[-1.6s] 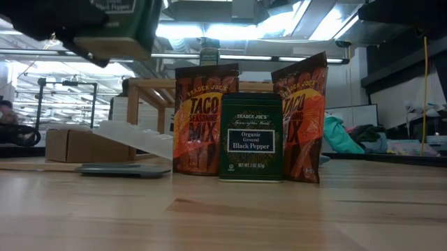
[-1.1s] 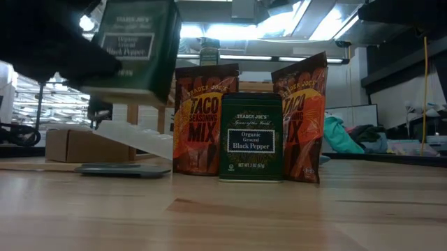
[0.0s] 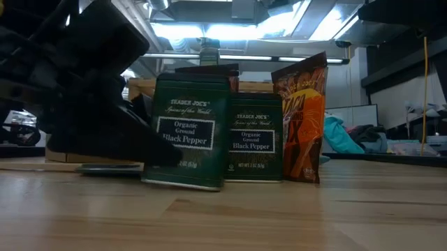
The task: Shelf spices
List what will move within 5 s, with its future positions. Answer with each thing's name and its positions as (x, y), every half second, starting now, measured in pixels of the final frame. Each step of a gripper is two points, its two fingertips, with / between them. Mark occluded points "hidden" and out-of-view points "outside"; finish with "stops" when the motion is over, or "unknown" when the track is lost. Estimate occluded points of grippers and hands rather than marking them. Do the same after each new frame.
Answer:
robot's left gripper: (188, 162)/(181, 165) (202, 154)/(189, 155) (235, 110)/(224, 110) (255, 74)/(256, 82) outside outside (179, 29)/(179, 24) (182, 50)/(183, 44) (193, 70)/(193, 66) (194, 66)/(192, 61) (194, 66)/(193, 61)
robot's right gripper: outside/(357, 10) outside/(357, 10) outside/(357, 10) outside/(357, 10) outside/(357, 10) outside/(359, 9) outside/(359, 9) outside/(359, 9) outside/(359, 9) outside/(358, 8) outside/(368, 6)

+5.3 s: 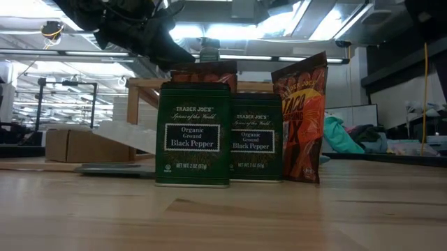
glass oregano jar: (209, 59) (209, 59) (209, 59) (209, 59) (209, 59) (209, 58) (209, 56) (183, 33) (145, 21) (115, 29) (109, 82)
robot's left gripper: (194, 66)/(193, 61) (194, 65)/(193, 61) (193, 67)/(192, 61) (198, 62)/(195, 53) (209, 74)/(207, 64) (213, 71)/(212, 63) (211, 66)/(211, 61) (187, 43)/(186, 38) (150, 38)/(149, 29) (127, 49)/(128, 33) (121, 113)/(122, 96)

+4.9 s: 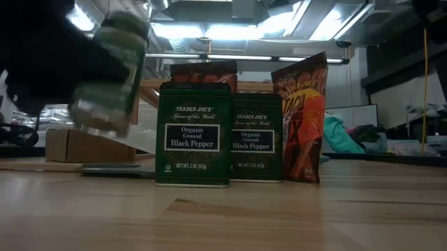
glass oregano jar: (112, 75) (96, 111) stops
robot's left gripper: (126, 98)/(127, 80) (117, 146)/(116, 139) (119, 156)/(114, 150) (125, 135)/(117, 127) (135, 37)/(122, 6) outside outside (92, 28)/(80, 17) (86, 59)/(70, 47) (83, 62)/(56, 43) (85, 57)/(53, 33)

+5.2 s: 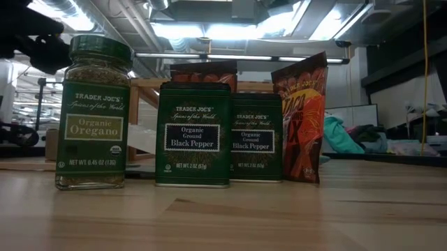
robot's left gripper: (94, 54)/(66, 32) (118, 39)/(90, 14) (136, 42)/(114, 21) (151, 52)/(131, 35) (152, 47)/(133, 32) (152, 47)/(133, 33) (152, 50)/(133, 35) (152, 54)/(132, 39) stops
robot's right gripper: outside outside outside/(377, 3) (368, 19)/(346, 48) (364, 24)/(344, 53) (336, 33)/(321, 62) (297, 18)/(285, 48) (301, 11)/(288, 42) (323, 24)/(317, 46) (375, 26)/(363, 53) (348, 48)/(344, 79)

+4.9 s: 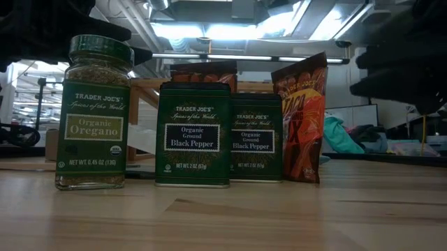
orange taco seasoning packet: (300, 119) (300, 119) (300, 119) (300, 120) (309, 57) (290, 23) (265, 17) (259, 42) (263, 59) stops
robot's right gripper: (355, 58)/(349, 85) (322, 27)/(325, 59) (292, 80)/(305, 97) (291, 105)/(292, 106) (302, 54)/(302, 55) outside outside (255, 40)/(256, 40) (260, 54)/(261, 55) stops

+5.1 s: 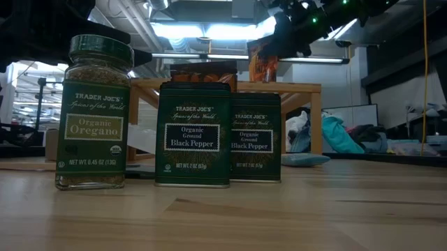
orange taco seasoning packet: (203, 118) (203, 118) (203, 118) (203, 118) (203, 118) (204, 119) (210, 107) (217, 86) hidden hidden (299, 14)
robot's right gripper: (257, 49)/(263, 53) (259, 16)/(266, 24) outside outside (232, 73)/(242, 72) (207, 85)/(220, 87) (213, 88)/(214, 88) (231, 17)/(231, 17) outside outside outside

